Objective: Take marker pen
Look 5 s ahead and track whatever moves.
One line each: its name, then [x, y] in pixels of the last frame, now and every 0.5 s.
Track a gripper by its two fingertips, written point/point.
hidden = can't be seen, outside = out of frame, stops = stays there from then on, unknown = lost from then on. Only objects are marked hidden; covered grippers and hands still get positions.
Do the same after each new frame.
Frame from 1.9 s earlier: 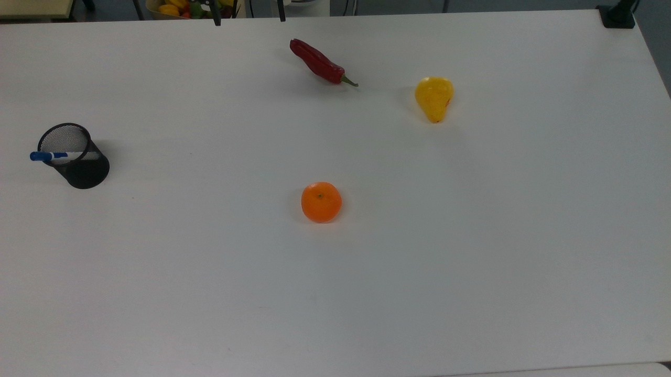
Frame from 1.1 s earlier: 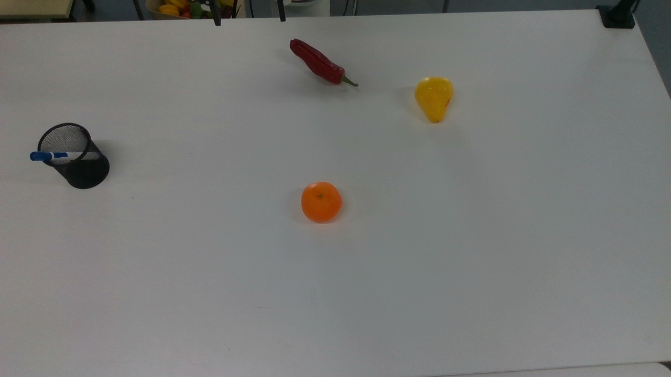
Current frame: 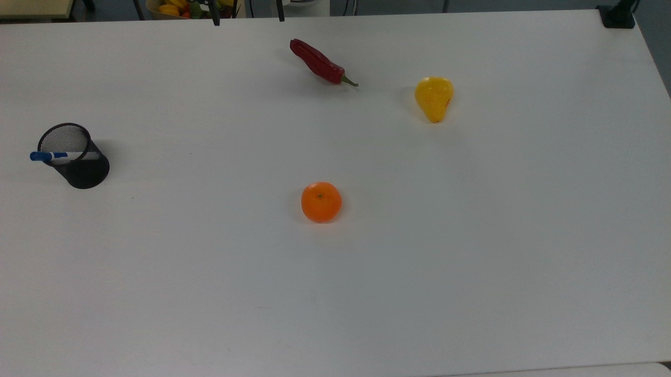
gripper: [220, 24]/[279, 20] [206, 22]/[266, 19] [132, 34]/[193, 40] [60, 53]/[119, 69] [27, 90]/[73, 110] [18, 122]/[55, 142] [15, 135]/[49, 154] [19, 148]/[51, 167] [23, 153]/[52, 171] [29, 162]/[49, 173] [35, 166]/[44, 171]

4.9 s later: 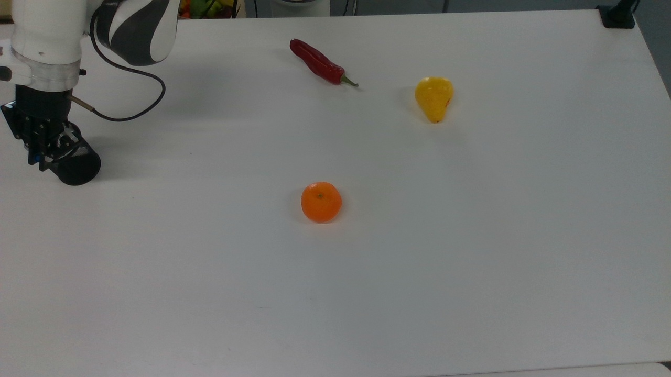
blue and white marker pen: [61, 155] [57, 154] [15, 122] [31, 104] [126, 108] [220, 117] [292, 126] [291, 135] [294, 148] stops
gripper: [35, 166]/[44, 171] [30, 166]/[38, 170] outside outside [99, 119]/[110, 123] [236, 139]/[245, 141] [282, 159]/[292, 160] [284, 170]/[293, 171] [288, 182]/[297, 183] [276, 183]/[310, 185] [263, 173]/[310, 177]

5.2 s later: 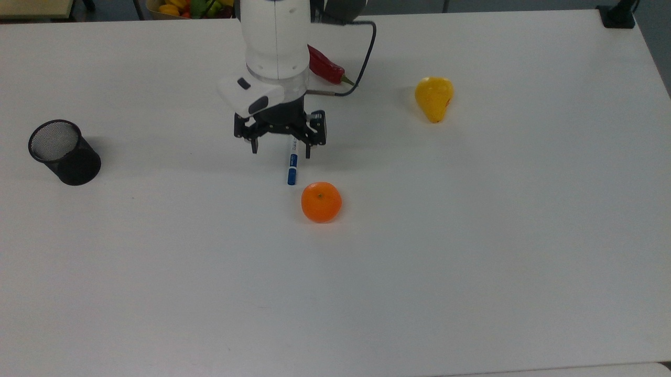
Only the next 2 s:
gripper: [258, 153]/[306, 157] [250, 84]/[303, 94] [271, 38]/[325, 46] [255, 13]/[311, 18] [237, 15]/[295, 13]

